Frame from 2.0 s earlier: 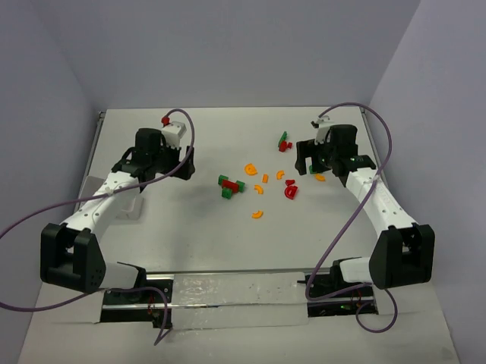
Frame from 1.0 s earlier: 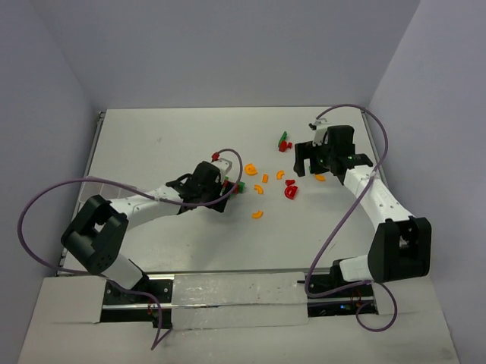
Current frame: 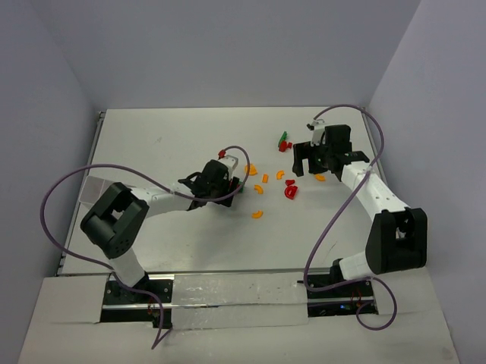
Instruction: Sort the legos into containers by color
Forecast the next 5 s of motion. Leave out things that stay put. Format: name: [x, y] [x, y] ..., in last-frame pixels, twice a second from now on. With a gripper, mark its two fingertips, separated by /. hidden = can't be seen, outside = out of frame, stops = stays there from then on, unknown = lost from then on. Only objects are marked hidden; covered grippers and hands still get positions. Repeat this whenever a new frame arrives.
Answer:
green square lego brick: hidden hidden hidden [231, 184] hidden [232, 185] hidden hidden hidden [244, 178] [237, 169]
green square lego brick: [239, 187] [239, 187] [241, 187] [244, 194] [245, 196] [247, 197] [246, 199] [250, 197] [255, 195] [258, 191] [254, 182]
long red lego brick: [230, 186] [230, 186] [231, 185] [234, 192] [235, 193] [237, 194] [237, 196] [241, 194] [245, 191] [248, 187] [243, 179]
robot's left gripper: [218, 192]/[233, 198] [223, 192]/[231, 195] [224, 190]/[229, 194] [225, 196]/[230, 201] [227, 196]/[232, 201] [228, 198]/[233, 202] [228, 200]/[232, 205] [228, 202]/[233, 206] [227, 202]/[232, 207] [193, 192]/[199, 196] [98, 173]/[106, 173]
robot's right gripper: [293, 170]/[315, 164] [291, 170]/[313, 165] [272, 172]/[290, 167] [247, 186]/[258, 179] [237, 193]/[248, 186] [236, 191]/[243, 188] [233, 194]/[238, 192] [231, 197]/[235, 195] [233, 197]/[236, 195] [244, 186]/[247, 185] [238, 177]/[241, 175]

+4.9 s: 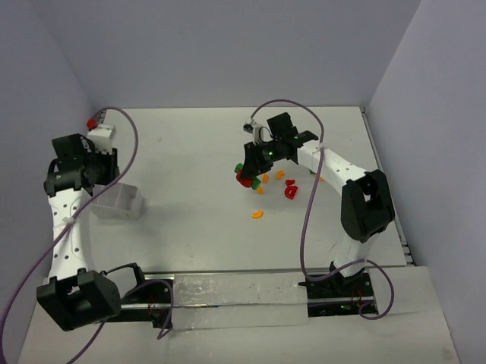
green square lego brick: [239, 169] [230, 168] [229, 169] [227, 170] [226, 171] [225, 175] [216, 178] [210, 179] [207, 180] hidden [128, 159]
green square lego brick: [255, 183] [248, 181] [247, 182] [246, 183] [245, 183] hidden hidden hidden hidden hidden hidden
long red lego brick: [245, 179] [237, 178] [235, 179] [234, 180] [233, 181] [232, 183] [222, 186] [218, 187] [215, 188] [211, 191] [199, 189]
robot's left gripper: [110, 171]/[119, 173] [86, 182]/[94, 182] [83, 183]/[91, 183] [78, 182]/[92, 183] [75, 176]/[94, 177] [154, 157]/[168, 160] [190, 176]/[200, 175] [203, 178]/[209, 176] [208, 179]/[211, 178] [208, 178]/[211, 177] [153, 141]/[159, 141]
robot's right gripper: [240, 178]/[243, 176] [233, 179]/[236, 176] [231, 181]/[233, 177] [230, 182]/[233, 178] [229, 183]/[232, 179] [231, 187]/[233, 181] [223, 192]/[223, 185] [218, 193]/[218, 186] [215, 193]/[216, 186] [214, 193]/[214, 187] [204, 199]/[204, 192]

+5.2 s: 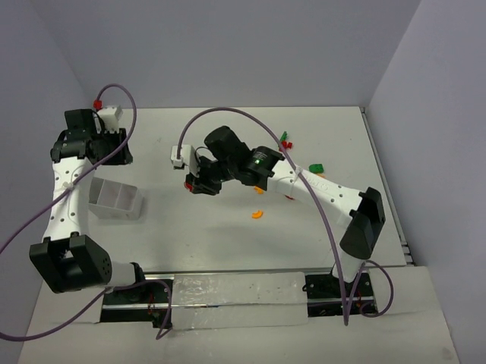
green square lego brick: [128, 159] hidden [98, 179] [97, 182] hidden hidden hidden hidden hidden hidden hidden
green square lego brick: hidden hidden hidden hidden hidden [230, 141] [228, 140] [226, 140] [225, 142] [225, 144] [224, 151]
long red lego brick: [191, 187] [202, 171] [207, 170] [206, 168] [209, 159] [222, 142] [226, 131] [226, 130] [226, 132] [224, 133] [221, 132]
robot's left gripper: [123, 158]/[132, 158] [94, 170]/[104, 171] [92, 178]/[101, 179] [85, 181]/[101, 183] [95, 157]/[113, 158] [179, 141]/[196, 139] [209, 139]/[227, 137] [212, 139]/[229, 135] [218, 142]/[231, 138] [221, 146]/[230, 142] [223, 150]/[230, 147]
robot's right gripper: [193, 191]/[194, 184] [201, 176]/[203, 171] [205, 171]/[208, 167] [204, 171]/[206, 166] [208, 152]/[212, 149] [232, 120]/[235, 125] [224, 125]/[227, 130] [223, 127]/[225, 132] stops

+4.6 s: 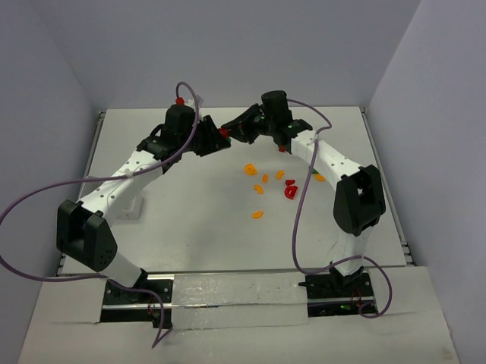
green square lego brick: [225, 144] [224, 154] [203, 162] [126, 164] [101, 176] [93, 184] [91, 187] hidden hidden hidden hidden
long red lego brick: [223, 133] [220, 132] [219, 135] [224, 148] [216, 155] [211, 157] [211, 157] [210, 159] [206, 164] [200, 168] [193, 172]
robot's left gripper: [223, 147]/[230, 144] [222, 153]/[229, 151] [210, 164]/[218, 163] [118, 165]/[127, 165] [91, 180]/[101, 180] [88, 185]/[97, 184] [86, 189]/[97, 188] [82, 182]/[98, 181] [152, 149]/[165, 149] [176, 166]/[185, 158] [185, 172]/[190, 167]
robot's right gripper: [222, 128]/[225, 133] [222, 129]/[224, 134] [221, 126]/[223, 131] [222, 142]/[226, 144] [208, 154]/[212, 153] [207, 157]/[211, 155] [207, 156]/[210, 154] [206, 157]/[210, 155] [203, 165]/[206, 163] [189, 178]/[191, 173] [190, 173]/[193, 168]

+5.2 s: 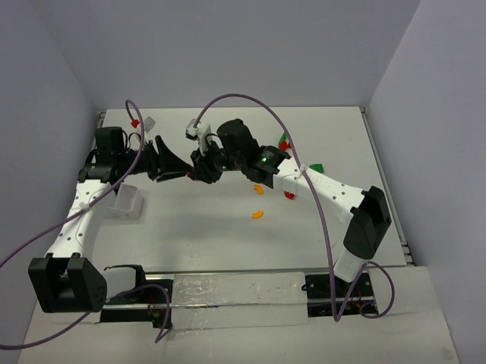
long red lego brick: [191, 174] [190, 177] [156, 174] [118, 177] [108, 187] [110, 197] [112, 202] stops
robot's left gripper: [186, 172]/[191, 167] [189, 174]/[192, 171] [154, 158]/[160, 156] [105, 172]/[115, 171] [103, 184]/[113, 185] [101, 185]/[117, 186] [107, 151]/[127, 154] [133, 151]/[151, 155] [136, 154]/[155, 158] [142, 155]/[160, 160] [143, 157]/[161, 162]
robot's right gripper: [190, 175]/[193, 170] [187, 177]/[190, 172] [185, 181]/[199, 160] [210, 167]/[226, 152] [211, 166]/[228, 151] [217, 161]/[235, 148] [261, 155]/[281, 147] [294, 175]/[309, 171] [309, 169]/[326, 165] [318, 171]/[328, 158] [318, 171]/[323, 159]

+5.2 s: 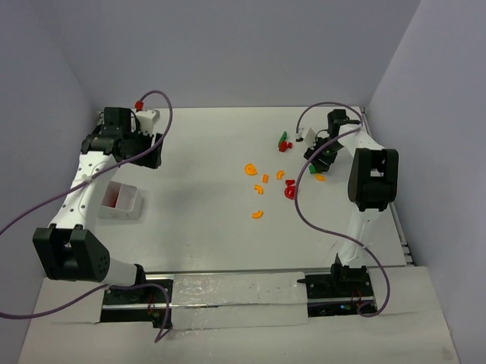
wide green lego brick: [316, 168] [316, 168] [312, 167] [291, 165] [245, 163] [205, 161] [203, 161] [190, 161] [131, 164] [102, 180] [91, 181]
robot's left gripper: [143, 157]/[161, 163] [143, 158]/[161, 163] [143, 158]/[161, 163] [156, 151]/[177, 153] [185, 158]/[196, 152] [197, 160]/[206, 154] [203, 162]/[207, 158] [200, 161]/[201, 160] [131, 164]/[135, 165] [106, 178]/[110, 179] [90, 179]/[94, 179]
robot's right gripper: [317, 172]/[322, 161] [317, 172]/[321, 161] [315, 173]/[318, 165] [291, 164]/[293, 157] [226, 163]/[228, 153] [207, 166]/[209, 156] [205, 168]/[207, 157] [202, 173]/[206, 156] [207, 163]/[218, 141] [211, 163]/[222, 143] [213, 164]/[224, 145]

